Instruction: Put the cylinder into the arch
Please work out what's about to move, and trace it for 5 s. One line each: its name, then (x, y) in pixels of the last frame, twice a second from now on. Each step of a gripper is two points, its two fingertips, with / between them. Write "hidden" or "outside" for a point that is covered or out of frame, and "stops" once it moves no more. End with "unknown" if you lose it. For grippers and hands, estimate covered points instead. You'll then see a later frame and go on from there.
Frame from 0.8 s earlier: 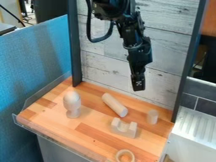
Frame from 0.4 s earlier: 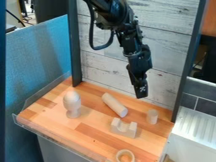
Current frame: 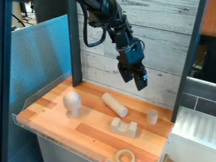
long wooden cylinder: (115, 105) (115, 105) (115, 105) (115, 105) (115, 105) (115, 105) (118, 105) (122, 100) (123, 104) (123, 111) (123, 118)
black robot gripper: (128, 81)/(142, 89) (119, 86)/(139, 89) (113, 95)/(135, 96) (110, 108)/(131, 107) (111, 104)/(132, 101) (111, 110)/(129, 106) (113, 110)/(129, 108) (116, 106)/(130, 105) (116, 108)/(131, 110) (116, 114)/(130, 117) (115, 119)/(130, 123)

